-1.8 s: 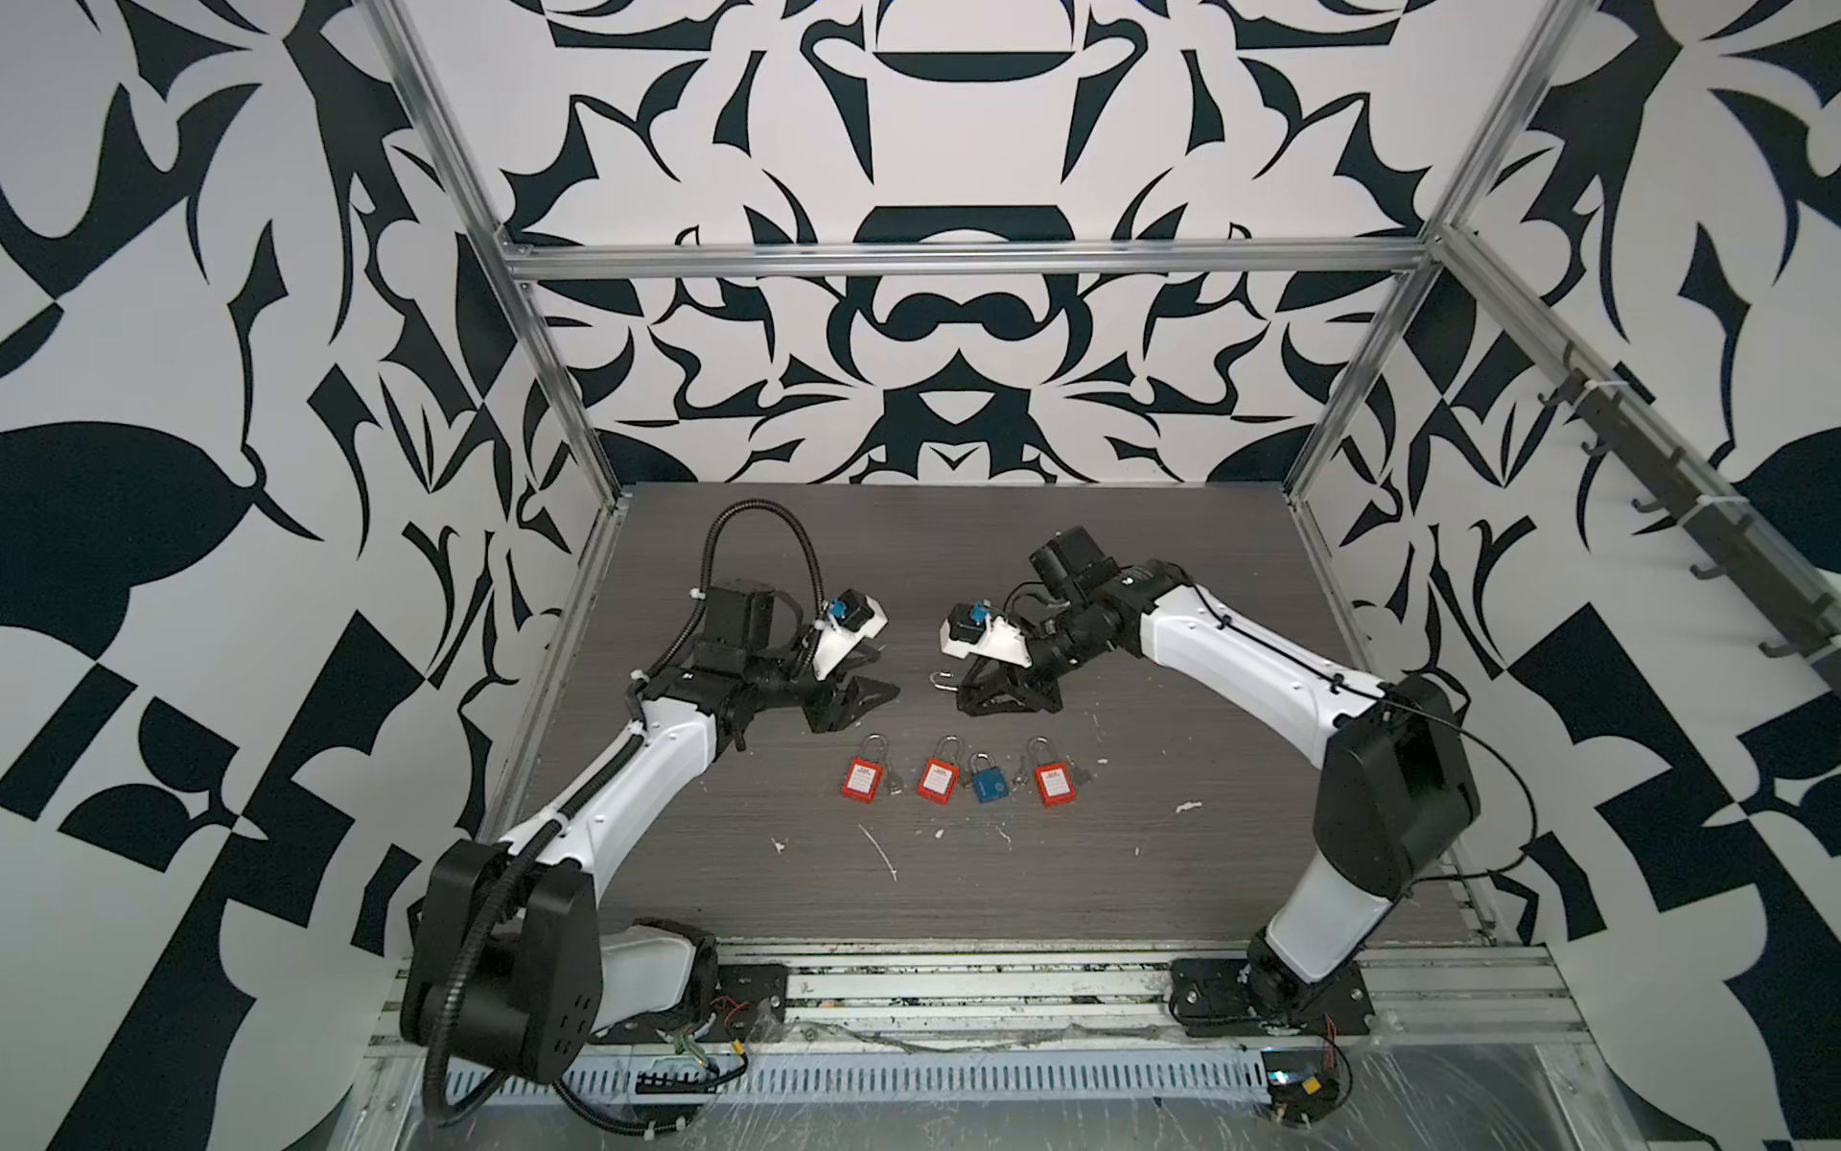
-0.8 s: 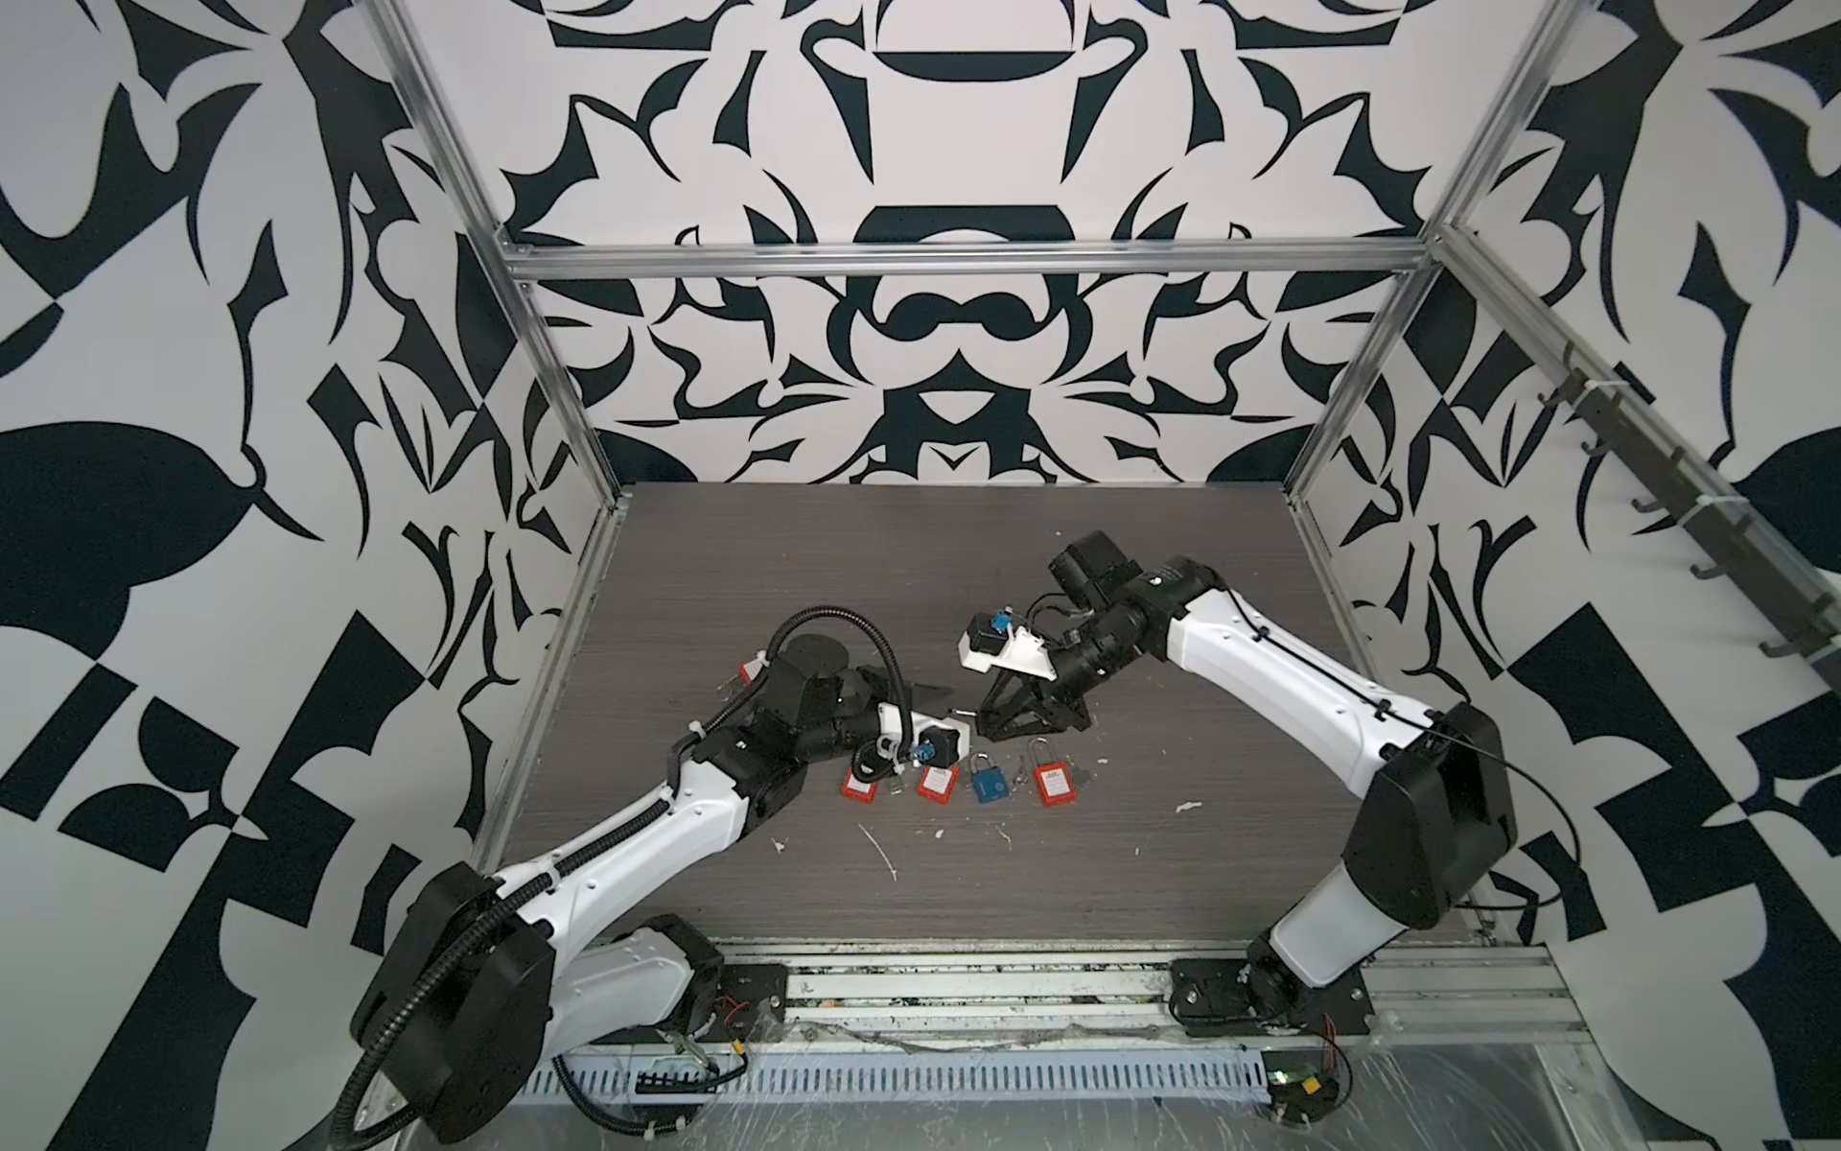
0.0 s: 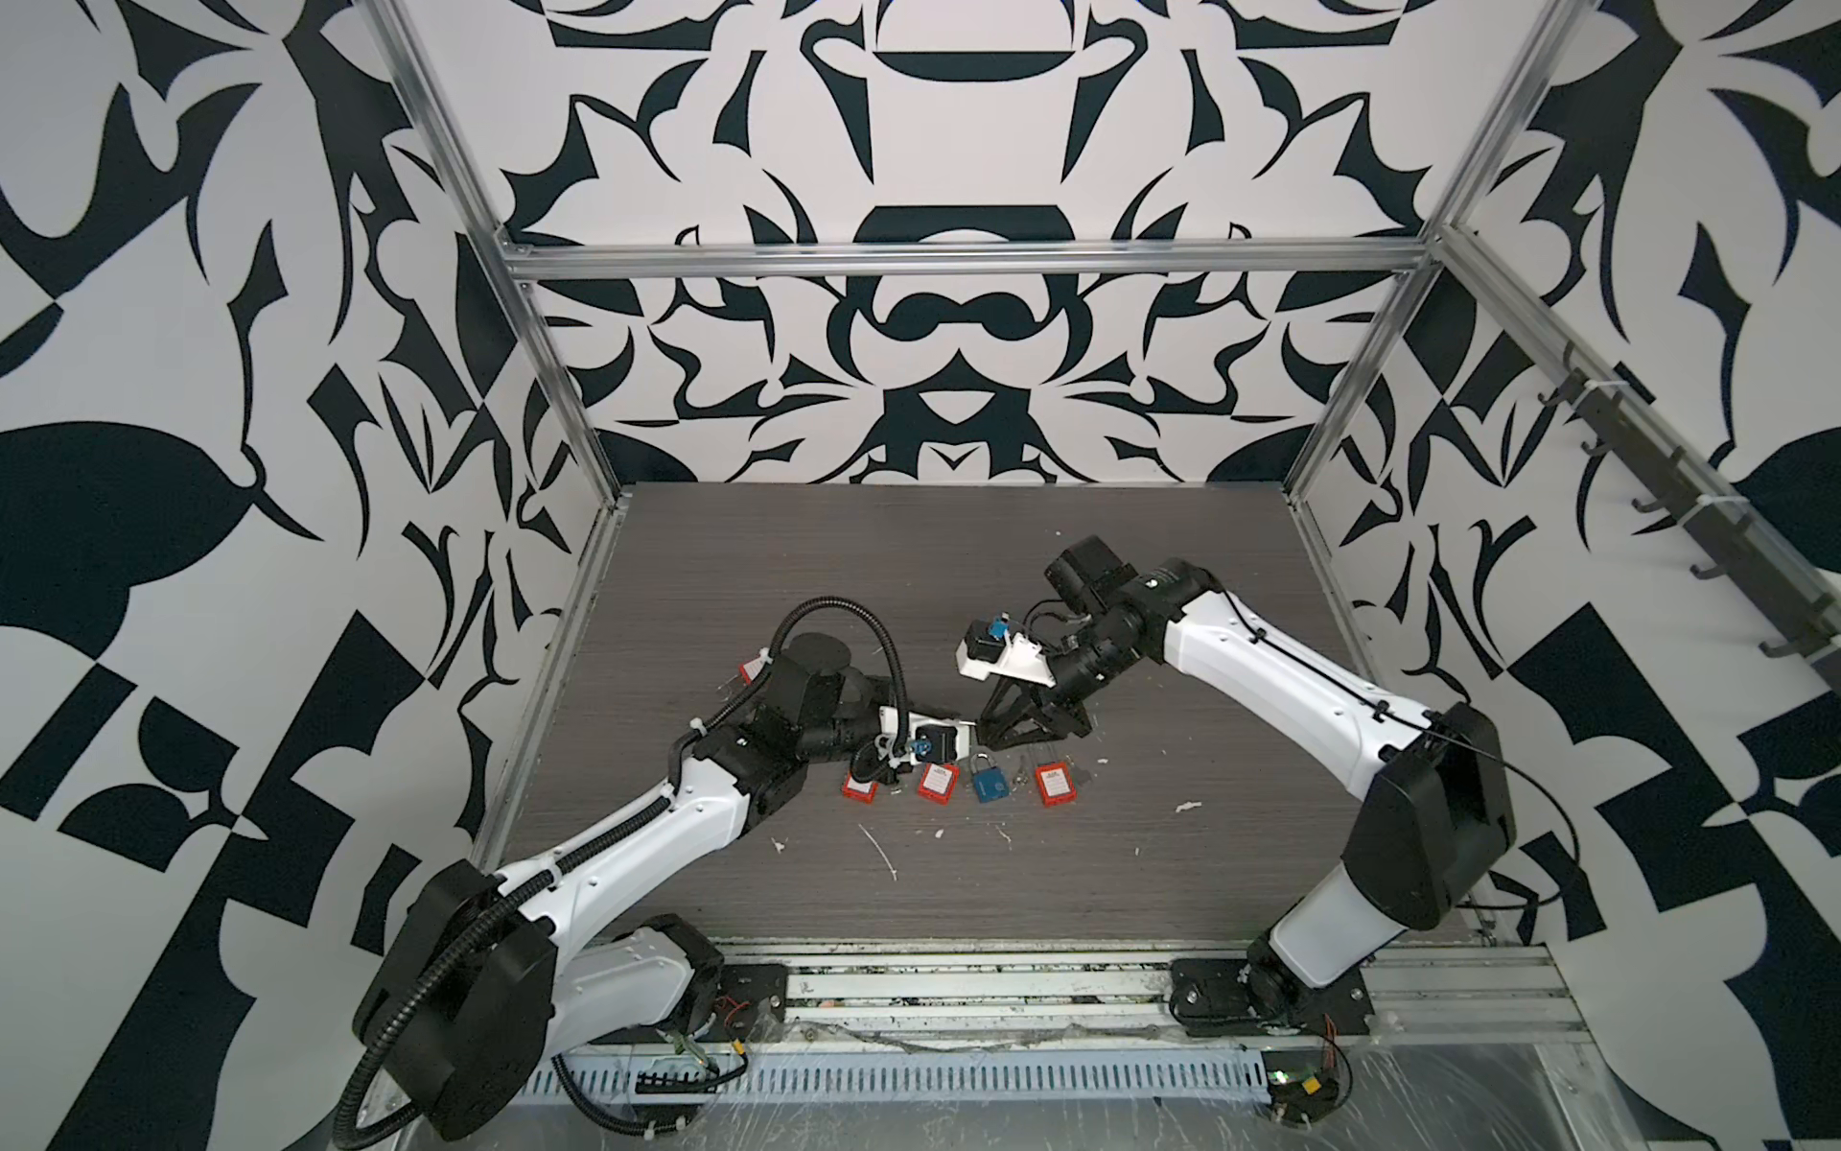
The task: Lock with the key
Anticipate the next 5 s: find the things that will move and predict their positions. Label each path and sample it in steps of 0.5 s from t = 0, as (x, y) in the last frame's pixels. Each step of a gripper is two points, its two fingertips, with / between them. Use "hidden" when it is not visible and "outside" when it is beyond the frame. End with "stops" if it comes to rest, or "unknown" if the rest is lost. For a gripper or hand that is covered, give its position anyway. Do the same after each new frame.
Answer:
robot's left gripper: (958, 714)/(958, 729) (960, 728)/(960, 732) (966, 731)/(967, 735) (976, 729)/(976, 733) stops
robot's right gripper: (989, 746)/(985, 725) (987, 751)/(980, 715) (1013, 733)/(1010, 691) (1002, 741)/(1001, 722) (1001, 736)/(1000, 725) (1001, 737)/(1001, 727) (995, 741)/(994, 731) (995, 732)/(995, 722) (992, 737)/(993, 728) (995, 740)/(996, 704) (1038, 754)/(1041, 728)

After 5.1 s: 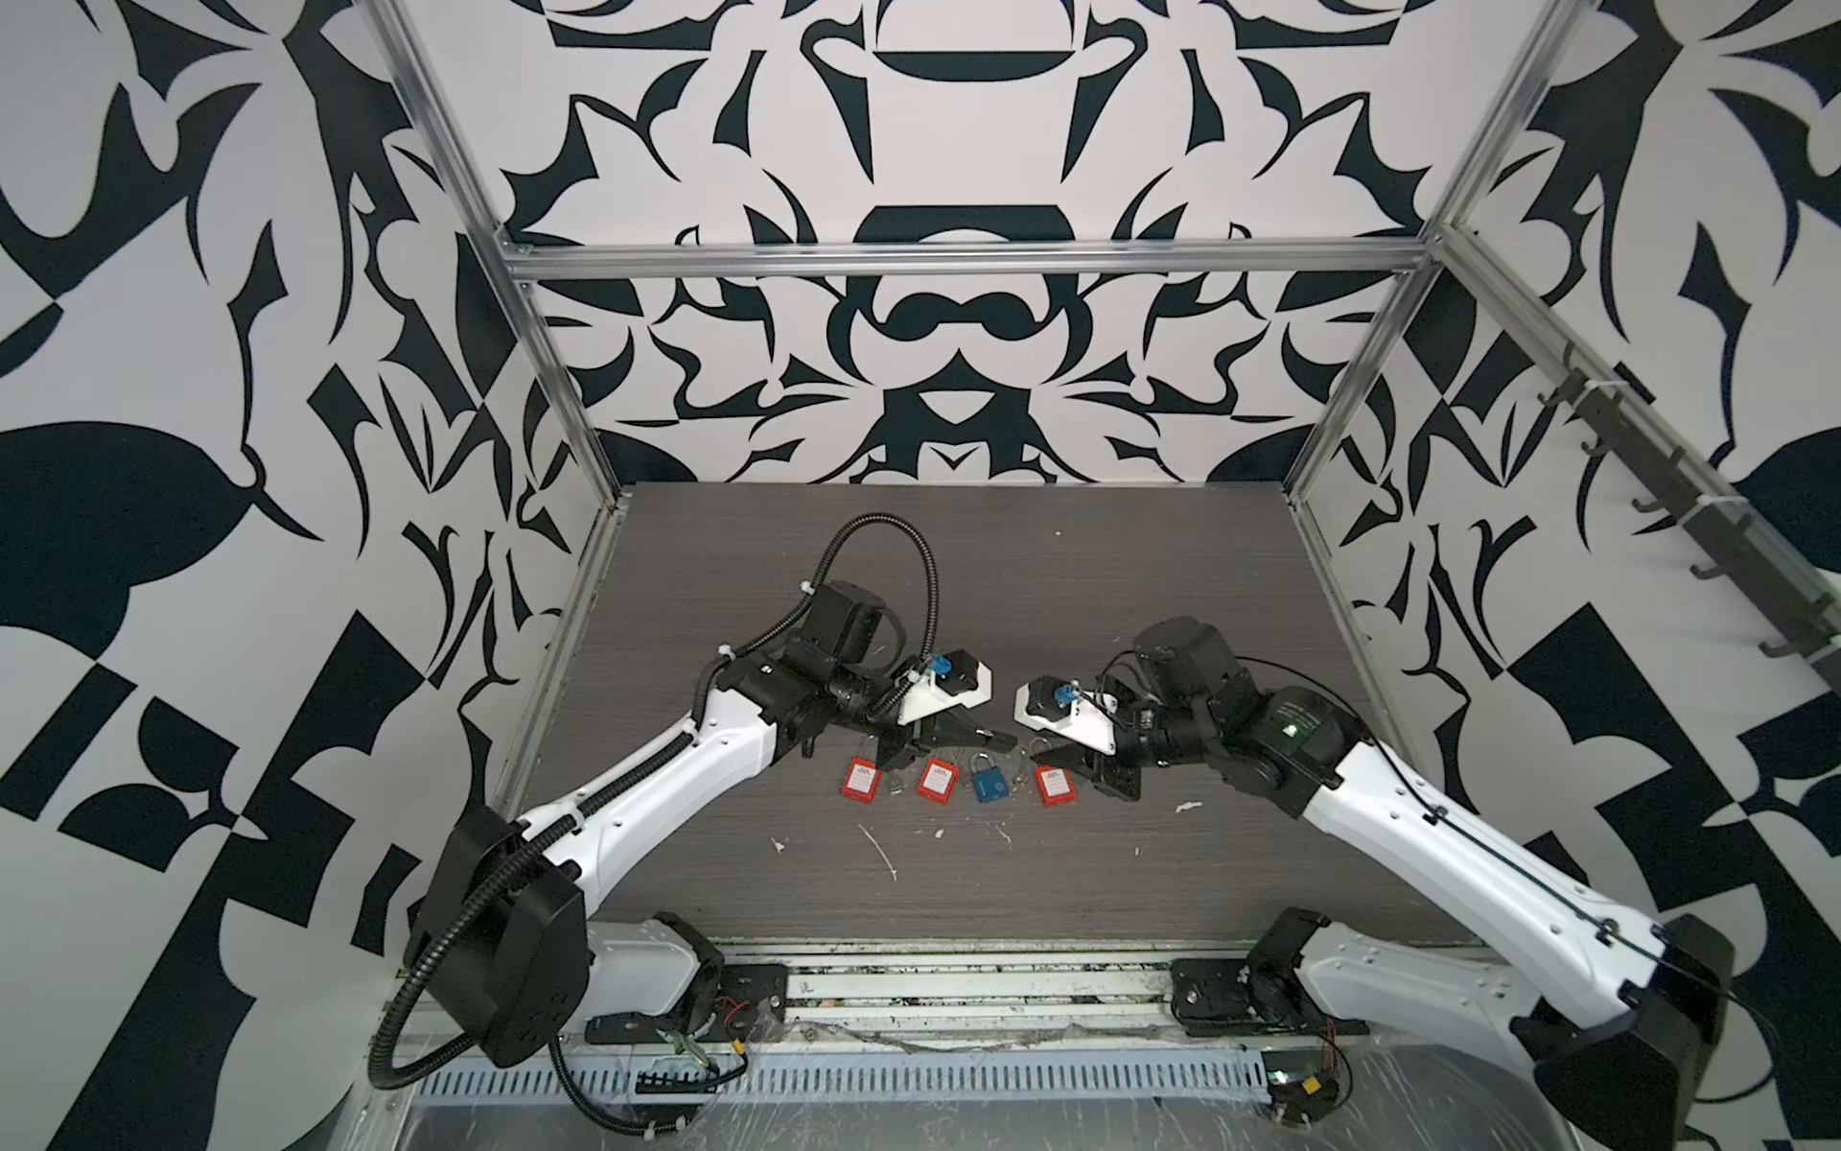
small black-headed key: (1039, 754) (1027, 751) (1044, 765) (1082, 754) (1110, 734) (1110, 737) (1108, 742) (1099, 742) (1093, 742) (1086, 762) (1082, 774)
robot's left gripper: (983, 737)/(983, 740) (986, 743)/(985, 746) (976, 726)/(976, 729) (978, 698)/(977, 701) (1009, 711)/(1009, 713) (1016, 711)/(1016, 713) (1023, 720)/(1023, 722) (1022, 705)/(1024, 716) (1034, 672)/(1037, 690) (971, 630)/(986, 660) (912, 685)/(939, 726)
robot's right gripper: (1034, 758)/(1036, 734) (1023, 756)/(1023, 755) (1046, 769)/(1046, 768) (1083, 755)/(1083, 755) (1110, 731)/(1111, 731) (1109, 736)/(1110, 736) (1107, 743)/(1108, 742) (1099, 742)/(1100, 742) (1095, 741)/(1095, 741) (1067, 719)/(1068, 719) (1054, 717)/(1060, 716)

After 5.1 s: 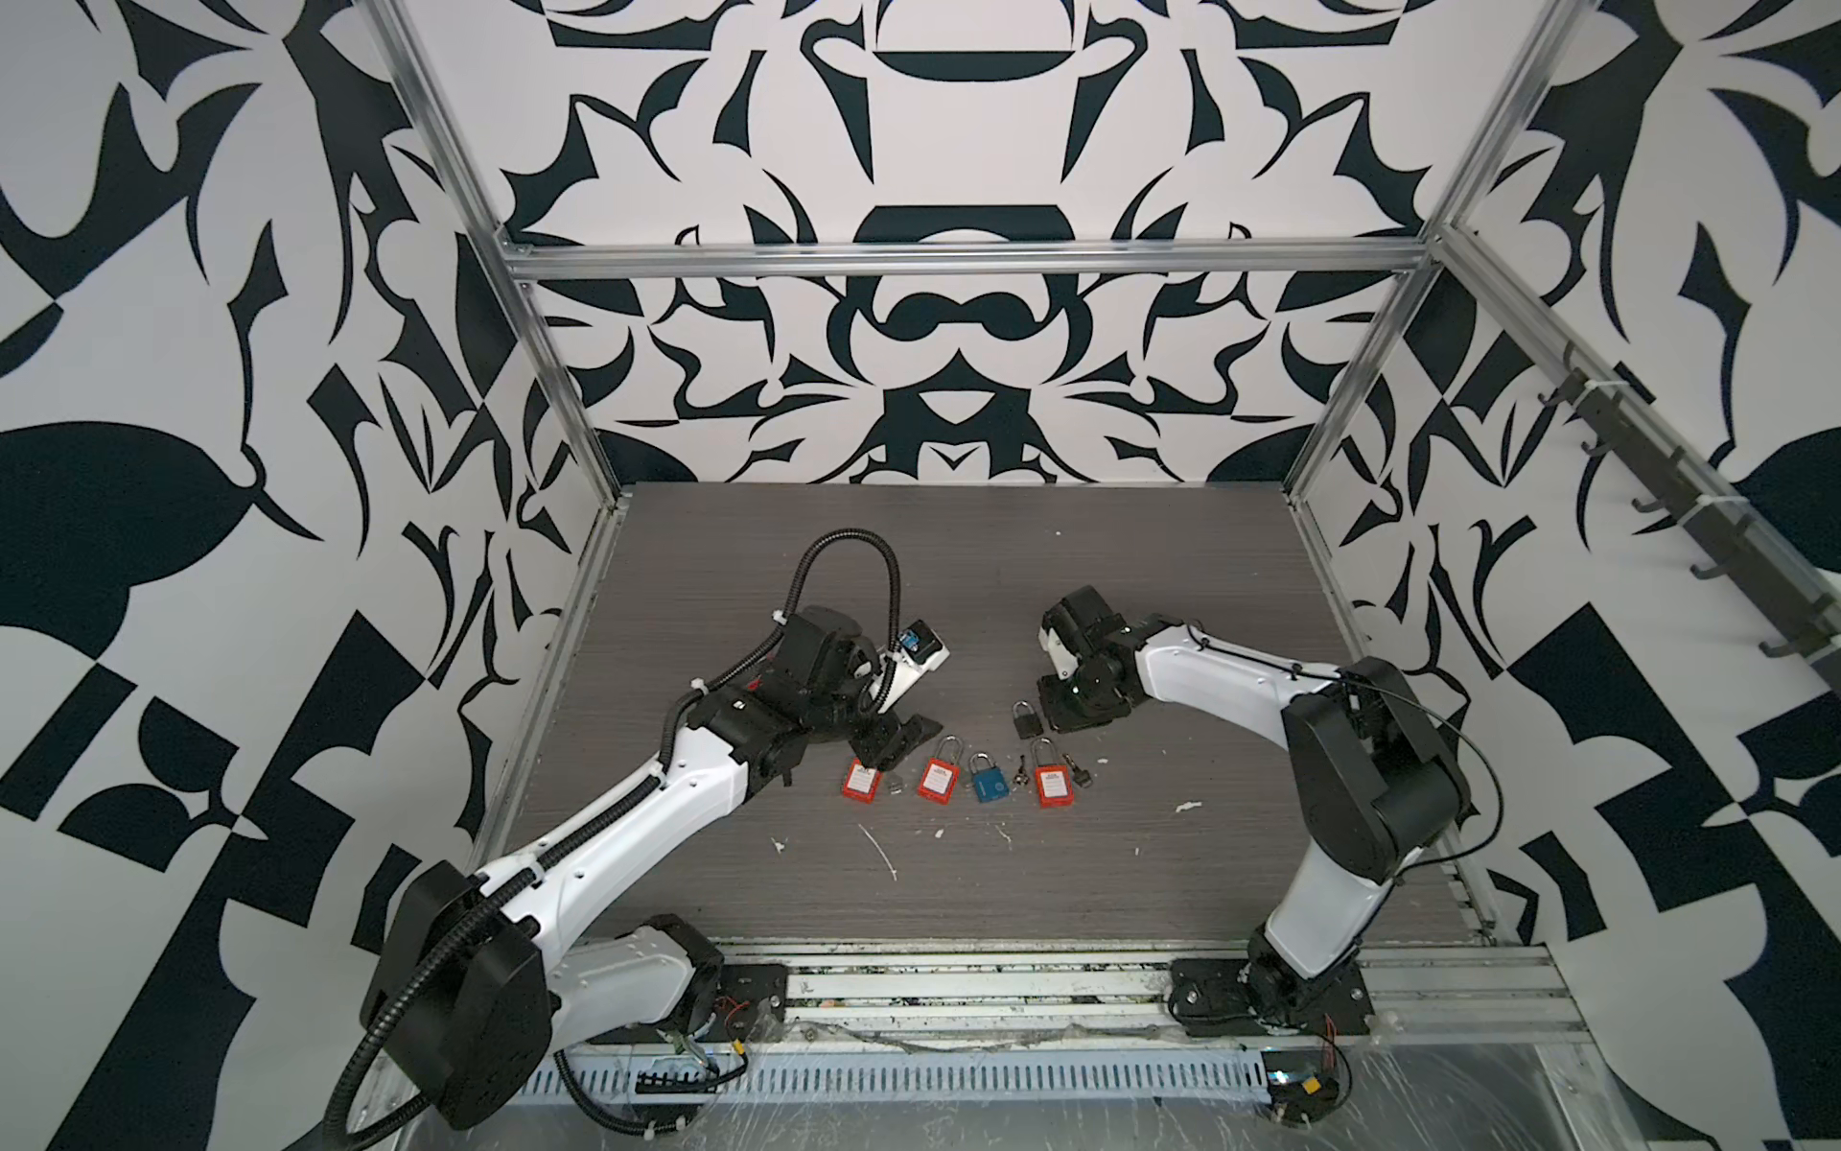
red padlock: hidden hidden (762, 670) (764, 672) (778, 678) (800, 685) hidden hidden hidden (802, 688) (802, 676)
robot's left gripper: (906, 682)/(937, 727) (820, 629)/(884, 661) (735, 617)/(802, 624) (733, 652)/(798, 652) (763, 683)/(823, 664) (813, 711)/(872, 686) (689, 643)/(749, 604) (687, 673)/(742, 629) stops
robot's right gripper: (1051, 720)/(1066, 717) (1075, 676)/(1100, 670) (1091, 715)/(1125, 710) (1074, 722)/(1109, 718) (1064, 719)/(1098, 716) (1023, 702)/(1056, 693) (858, 691)/(886, 661) (800, 685)/(829, 653) (784, 701)/(812, 669) (788, 697)/(805, 678) (800, 684)/(814, 662)

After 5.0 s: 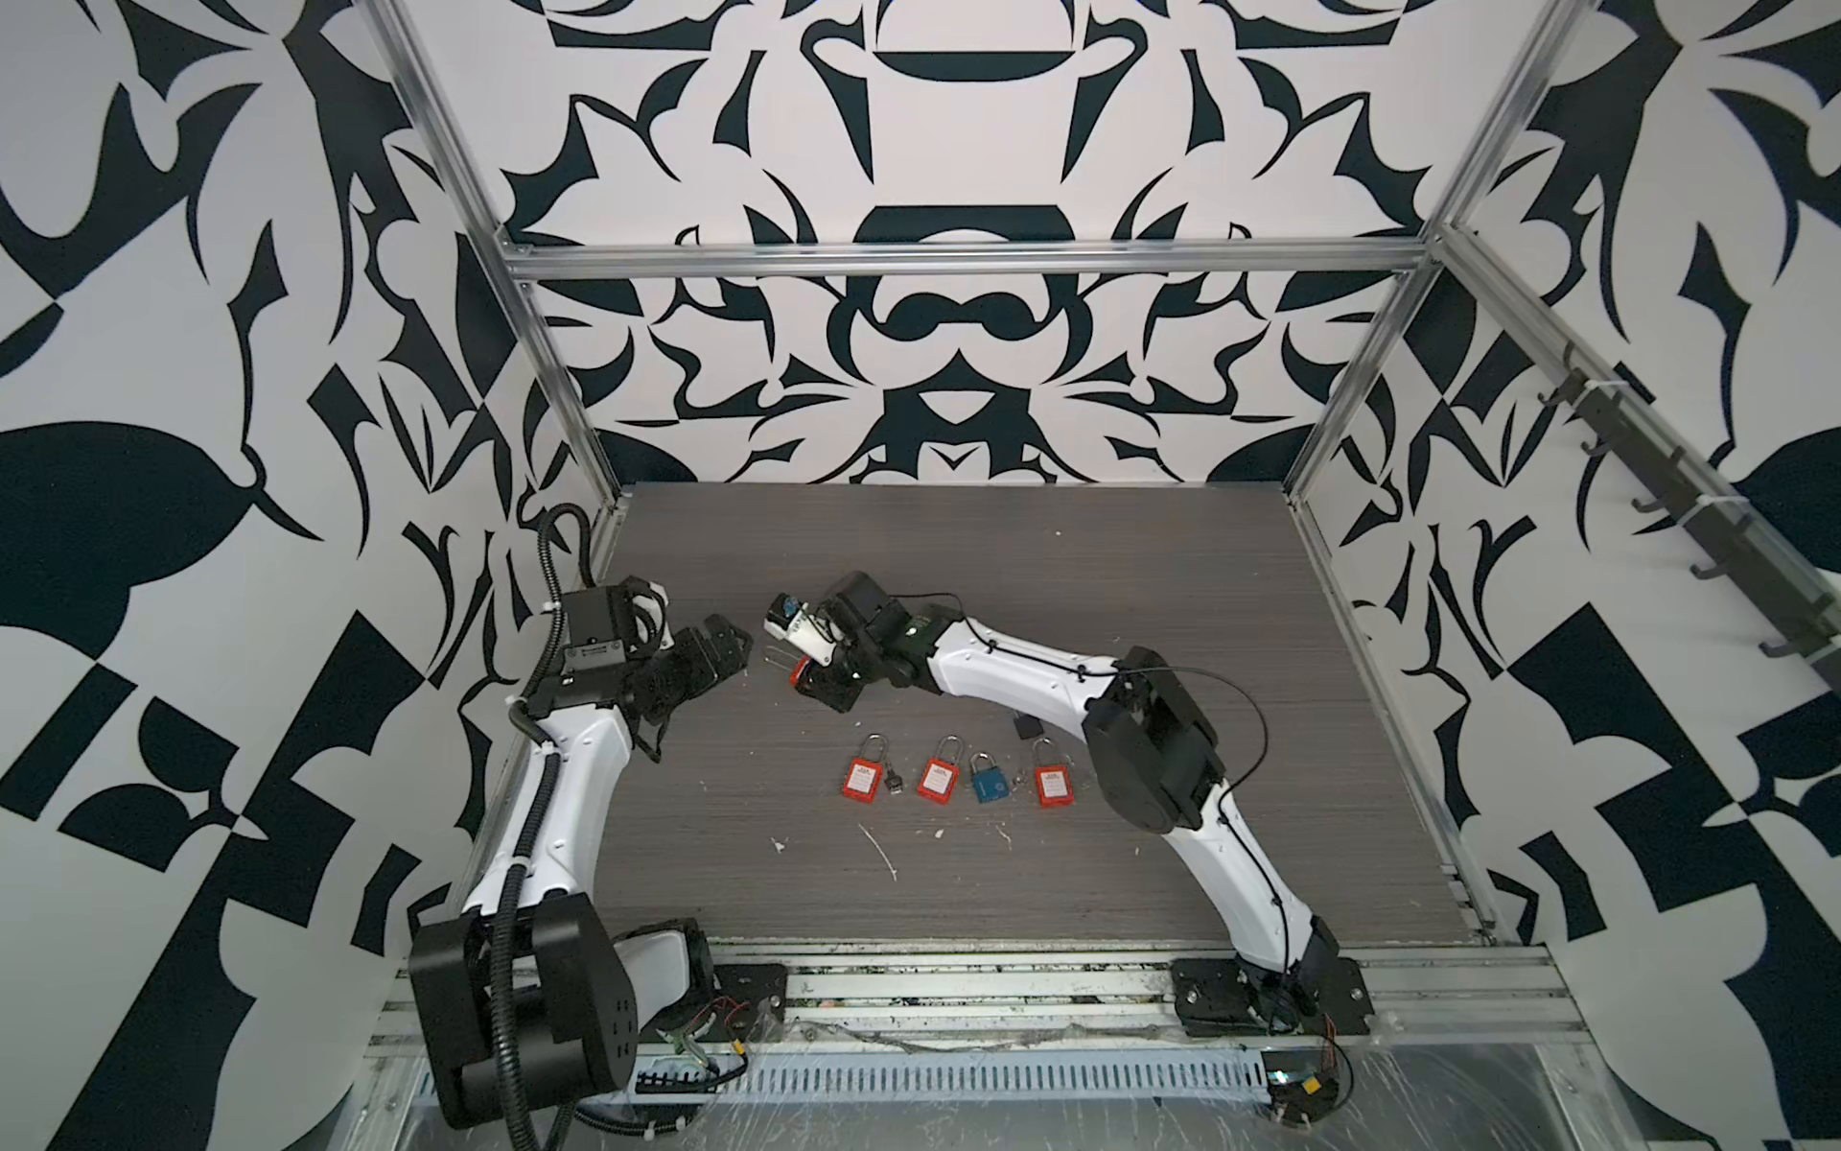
red padlock: (802, 676) (892, 650) (975, 689) (986, 720) (983, 723) (979, 729) (982, 725) (989, 716) (998, 723) (1004, 737) (1008, 746)
robot's left gripper: (690, 679)/(748, 641) (750, 660)/(807, 647) (864, 642)/(900, 677) (909, 670)/(920, 705) (923, 696)/(928, 727) (930, 712)/(931, 725) (932, 725)/(932, 729) (940, 725)/(941, 728) (951, 732)/(951, 735) (960, 744)/(961, 747) (970, 756)/(970, 759)
robot's right gripper: (800, 684)/(814, 662) (890, 669)/(901, 644) (977, 711)/(985, 683) (986, 743)/(991, 714) (984, 745)/(988, 715) (978, 748)/(980, 717) (981, 752)/(982, 717) (986, 732)/(992, 684) (1012, 747)/(1014, 716) (1015, 752)/(1015, 735) (1022, 764)/(1022, 748)

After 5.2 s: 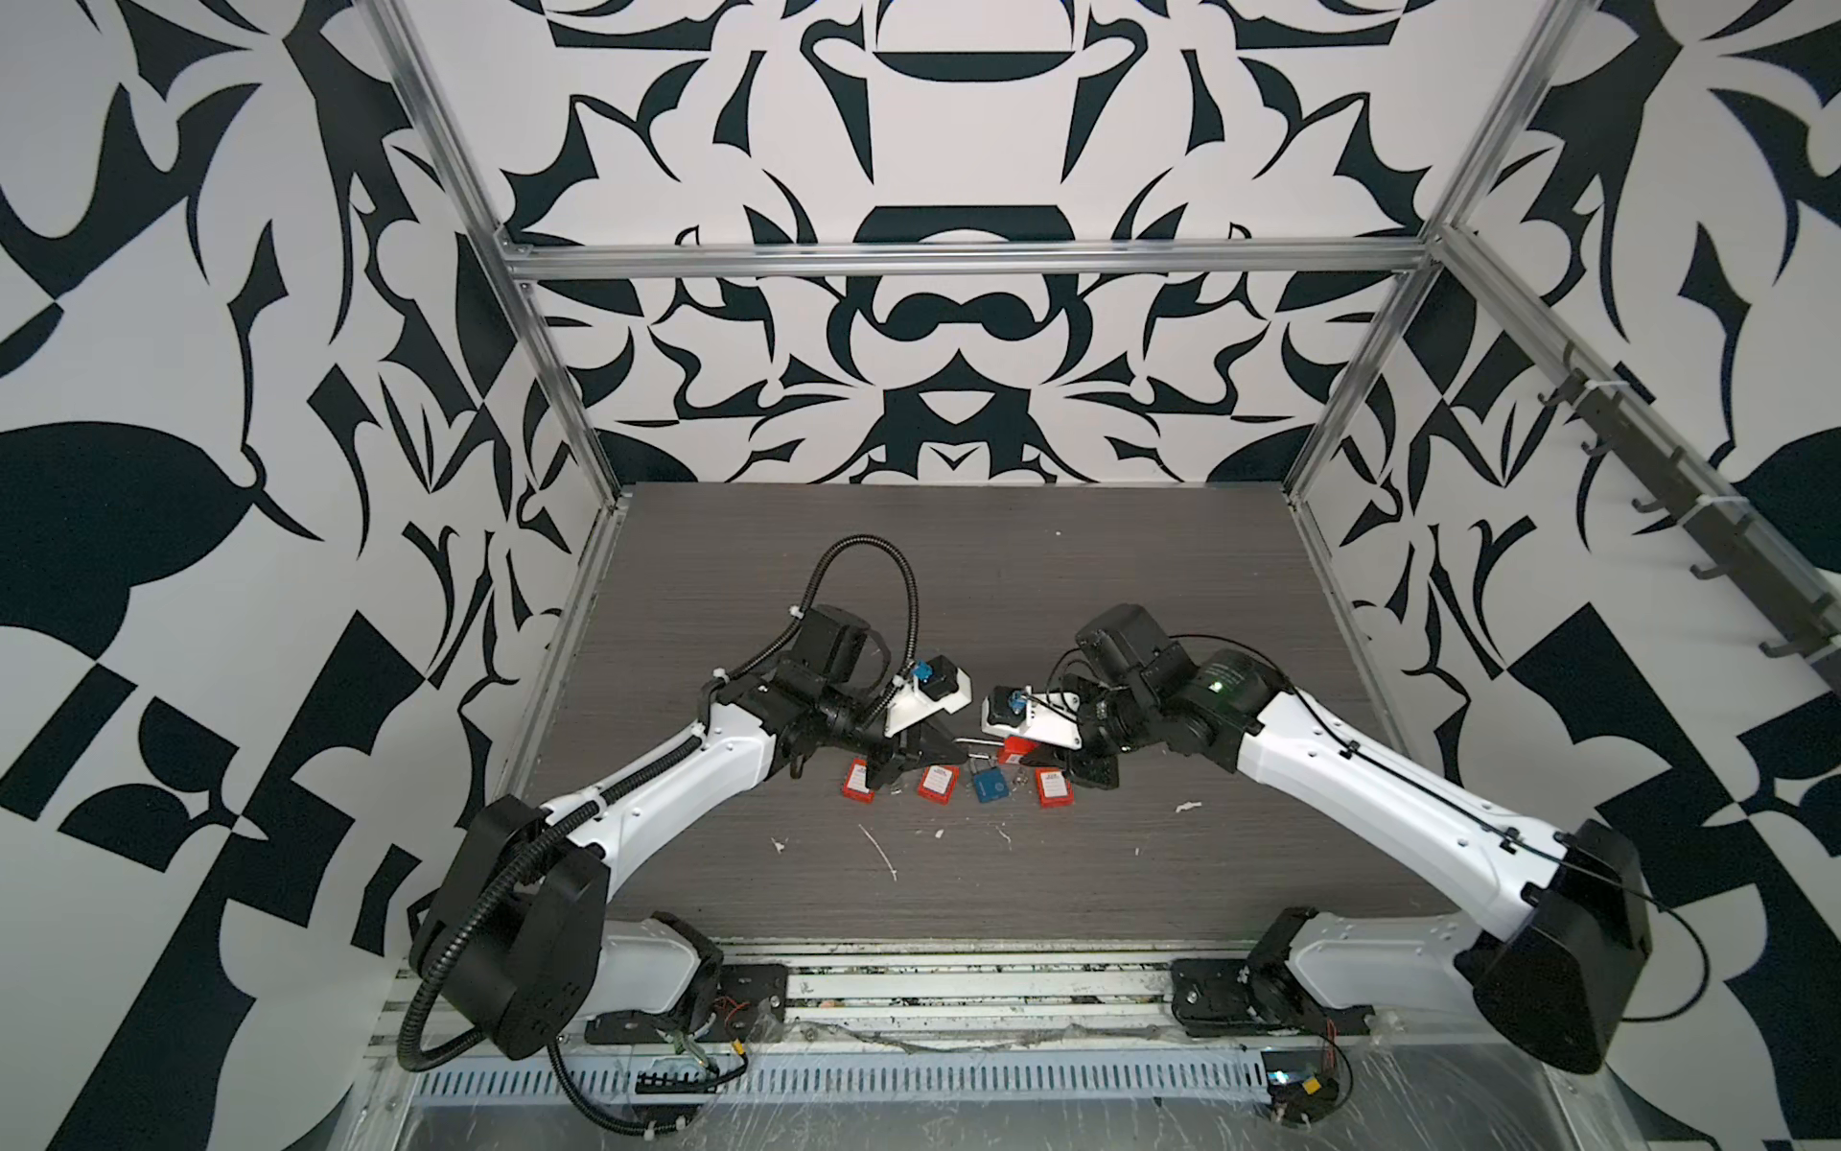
robot's right gripper: (1021, 761)/(1021, 744) (1013, 760)/(1012, 744) (999, 754)/(997, 737) (1002, 749)/(1001, 732) (1013, 725)/(1012, 682) (1053, 734)/(1053, 691) (1039, 746)/(1037, 707) (1033, 733)/(1035, 695) (1067, 771)/(1064, 737) (1045, 748)/(1044, 729) (1034, 739)/(1033, 735)

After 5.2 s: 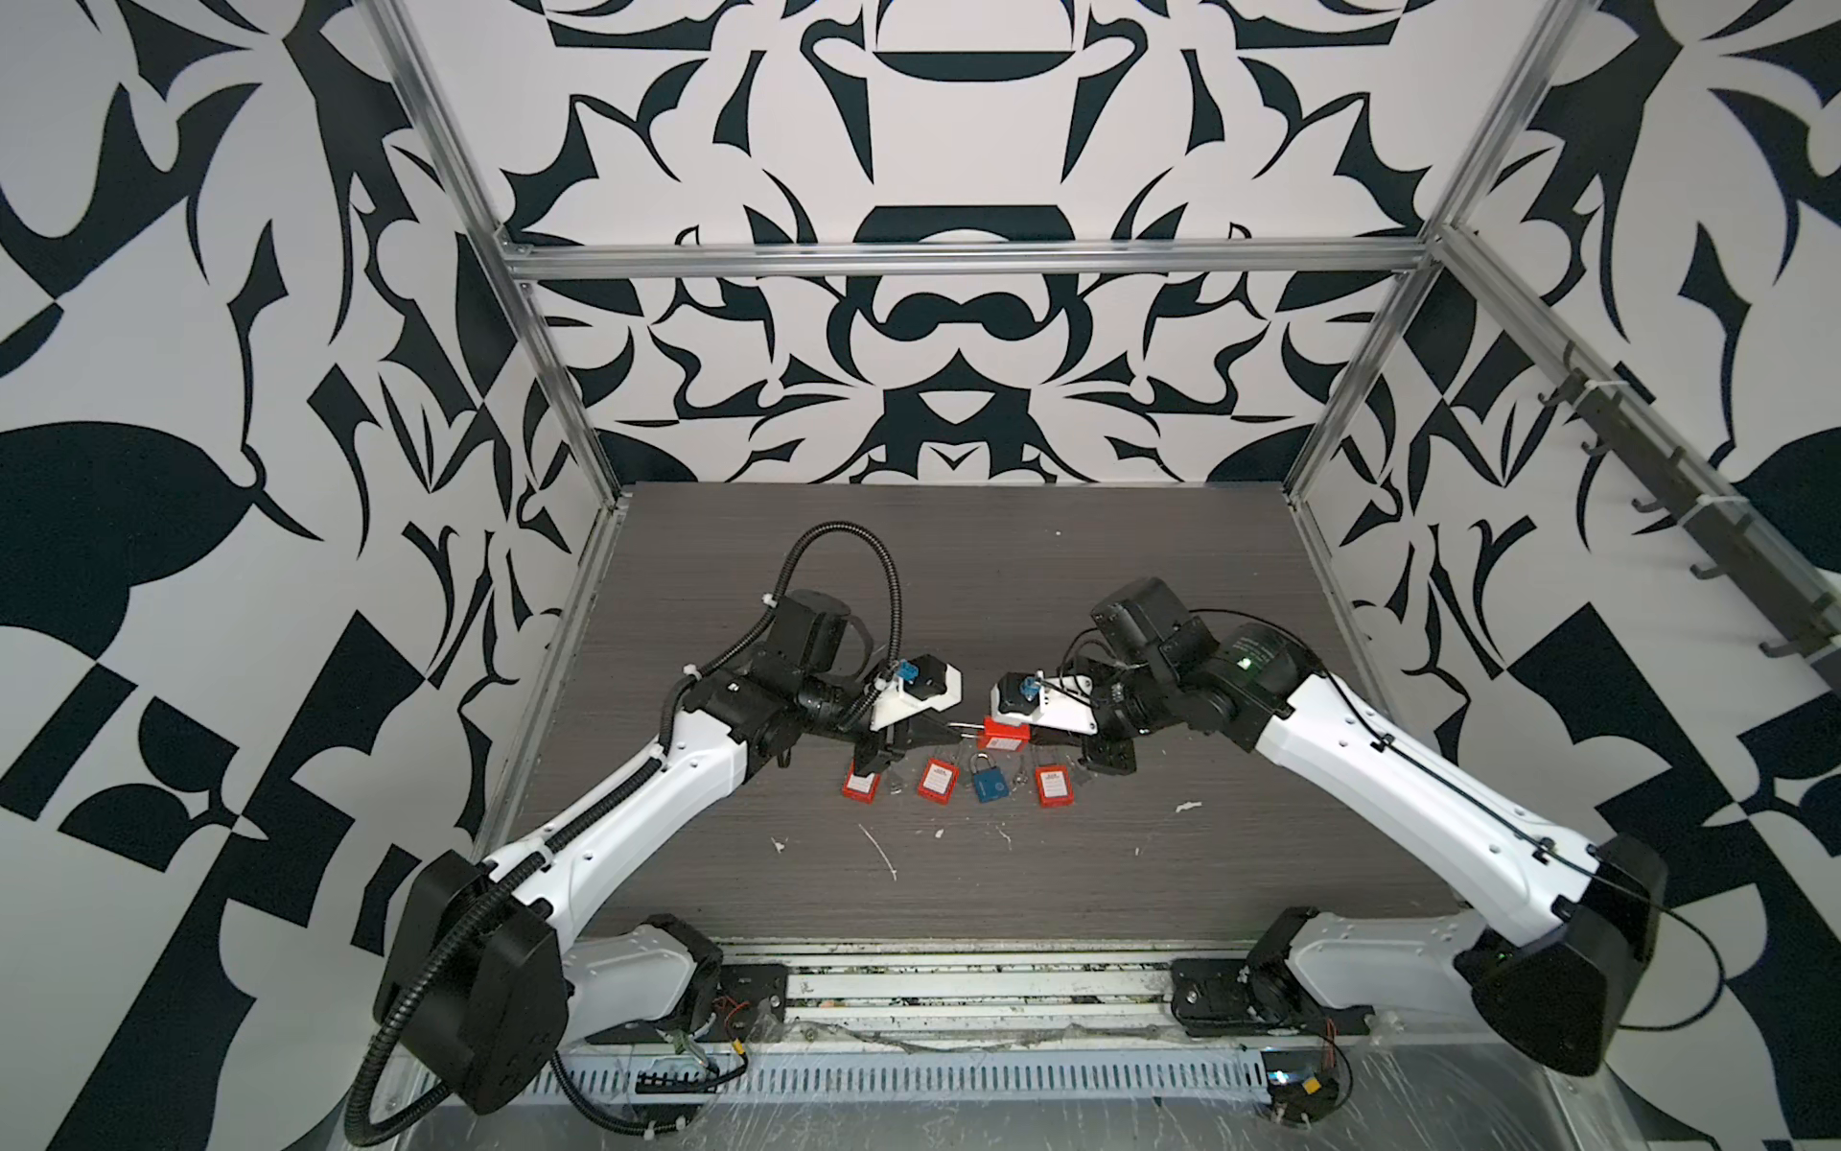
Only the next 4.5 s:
red padlock: (1001, 734) (1001, 724) (988, 711) (958, 706) (961, 705) (966, 716) (973, 719) (982, 719) stops
robot's left gripper: (960, 734)/(960, 738) (954, 727)/(954, 730) (952, 704)/(953, 707) (927, 691)/(927, 694) (940, 692)/(940, 694) (944, 705)/(944, 707) (945, 709)/(946, 715) (952, 678)/(954, 696) (924, 631)/(934, 651) (931, 665)/(939, 689)
robot's right gripper: (1034, 739)/(1033, 738) (1077, 753)/(1077, 752) (1086, 754)/(1087, 752) (1082, 761)/(1083, 760) (1077, 765)/(1077, 765) (1073, 769)/(1074, 768) (1071, 770)/(1071, 769) (1067, 772)/(1067, 771) (1031, 745)/(1032, 744) (1013, 719)/(1014, 718)

